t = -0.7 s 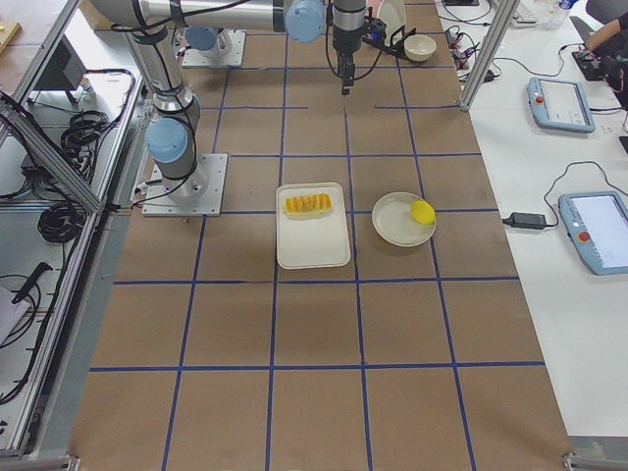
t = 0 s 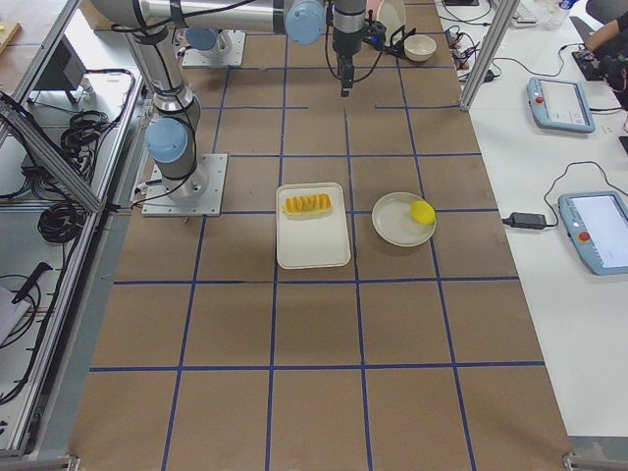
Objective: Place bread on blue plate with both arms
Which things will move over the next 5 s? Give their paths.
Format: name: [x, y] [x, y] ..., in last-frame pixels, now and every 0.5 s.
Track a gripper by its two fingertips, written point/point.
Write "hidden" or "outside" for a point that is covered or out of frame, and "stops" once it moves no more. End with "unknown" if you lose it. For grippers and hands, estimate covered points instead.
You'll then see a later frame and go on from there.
yellow ridged bread: [307, 204] [307, 204] [307, 204] [307, 204] [307, 204] [307, 203] [308, 197] [309, 188] [315, 164] [323, 133] [331, 101]
blue plate: [350, 13] [350, 13] [350, 13] [350, 13] [350, 13] [350, 13] [349, 9] [346, 3] [343, 14] [340, 35] [337, 55]
black robot gripper: [344, 96]/[344, 88] [334, 136]/[334, 128] [323, 177]/[323, 167] [316, 204]/[316, 194] [313, 212]/[313, 201] [311, 211]/[311, 200] [310, 204]/[310, 194] [311, 193]/[311, 184] [316, 168]/[316, 159] [324, 136]/[324, 128] [332, 104]/[332, 96]

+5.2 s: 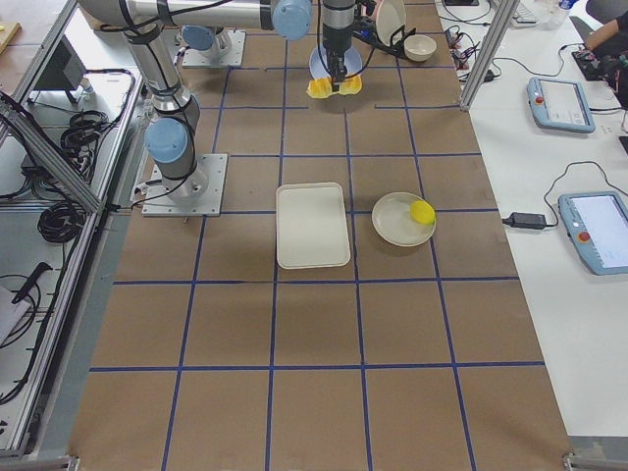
yellow ridged bread: [335, 87] [337, 86] [344, 88] [351, 90] [354, 93] [351, 94] [347, 96] [344, 95] stops
blue plate: [336, 64] [342, 98] stops
black robot gripper: [336, 90]/[336, 82] [338, 89]/[338, 82] [345, 91]/[344, 84] [352, 94]/[350, 87] [356, 96]/[353, 89] [352, 98]/[349, 90] [348, 101]/[345, 92] [348, 102]/[345, 92] [355, 100]/[352, 90] [358, 99]/[354, 90] [353, 103]/[351, 94]

